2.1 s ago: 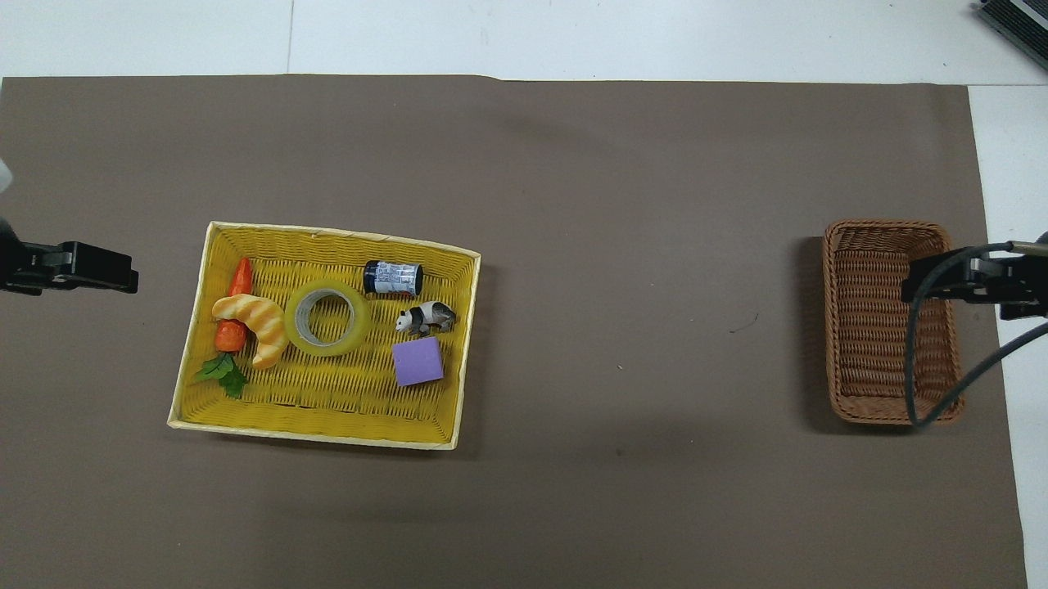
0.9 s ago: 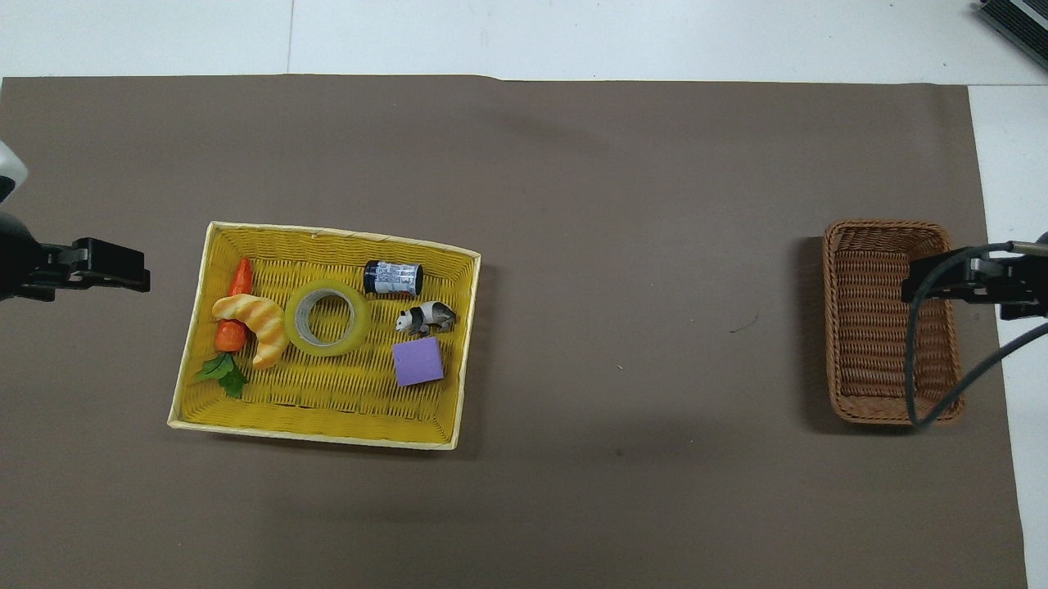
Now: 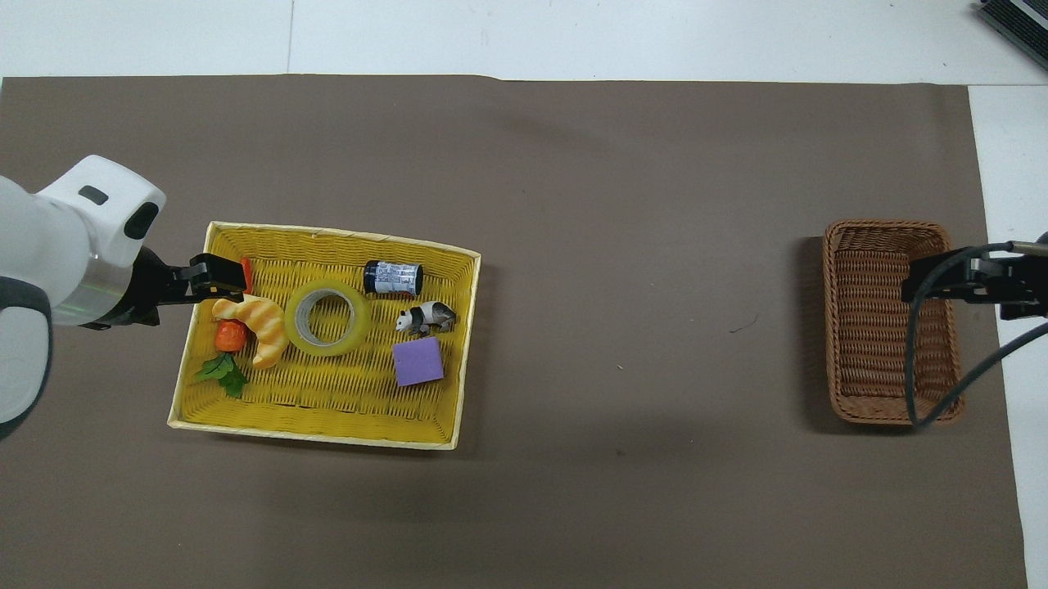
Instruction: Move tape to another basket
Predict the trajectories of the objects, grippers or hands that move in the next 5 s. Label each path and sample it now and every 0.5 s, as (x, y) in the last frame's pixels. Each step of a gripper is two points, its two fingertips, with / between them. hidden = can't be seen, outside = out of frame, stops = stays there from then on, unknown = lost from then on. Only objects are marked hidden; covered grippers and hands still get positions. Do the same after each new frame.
yellow tape roll: (327, 317) (327, 317) (328, 318) (335, 324) (308, 284) (318, 277) (416, 300) (539, 328) (598, 314) (620, 297) (636, 284)
robot's left gripper: (236, 291)/(158, 314) (285, 310)/(223, 344) (323, 328)/(280, 355) (312, 335)/(301, 342) (282, 295)/(268, 302) (259, 277)/(242, 282) (399, 298)/(383, 301) (513, 330)/(496, 329) (570, 308)/(553, 307) (590, 287)/(573, 288) (611, 281)/(577, 283)
robot's right gripper: (1003, 307)/(909, 291) (1003, 307)/(909, 291) (1012, 308)/(918, 291) (1011, 301)/(918, 284) (982, 297)/(894, 279) (841, 262)/(767, 248) (701, 264)/(638, 244) (648, 276)/(593, 254) (651, 288)/(600, 275) (673, 294)/(626, 288) (659, 293)/(641, 288)

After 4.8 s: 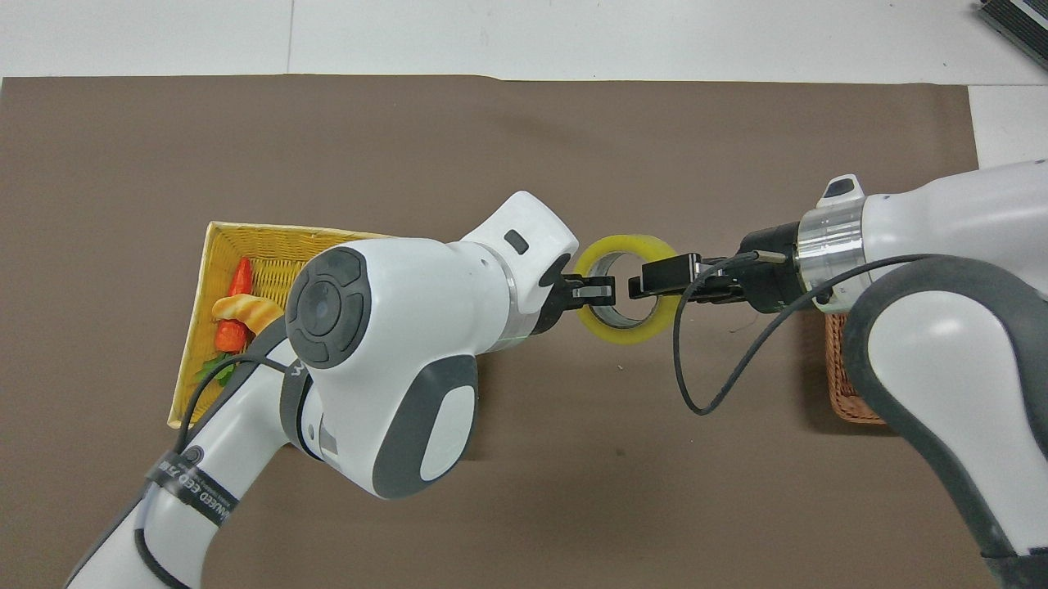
yellow tape roll: (629, 288) (645, 279) (693, 265) (813, 253) (890, 254) (901, 280) (893, 300) stops
robot's left gripper: (598, 285)/(581, 285) (621, 271)/(558, 282) (507, 231)/(440, 257) (334, 215)/(265, 234) (140, 240)/(52, 243) (80, 304)/outside (85, 284)/outside (81, 275)/outside stops
robot's right gripper: (665, 294)/(629, 288) (654, 289)/(654, 289) (685, 267)/(685, 267) (815, 244)/(815, 244) (901, 262)/(901, 262) (907, 287)/(907, 287) (896, 308)/(894, 307) (906, 315)/(879, 305) (952, 274)/(906, 267) (967, 228)/(899, 226) (949, 254)/(871, 243)

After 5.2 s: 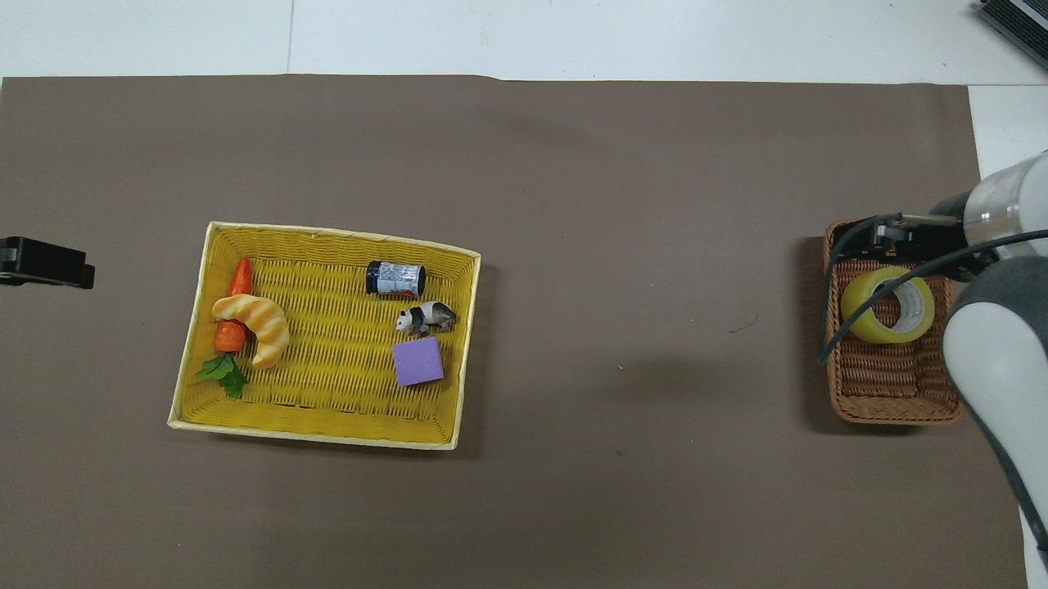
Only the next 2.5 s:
robot's right gripper: (916, 266)/(837, 253) (980, 285)/(885, 269) (1007, 291)/(909, 277) (1033, 317)/(938, 299) (1026, 312)/(930, 296) (1039, 306)/(943, 289)

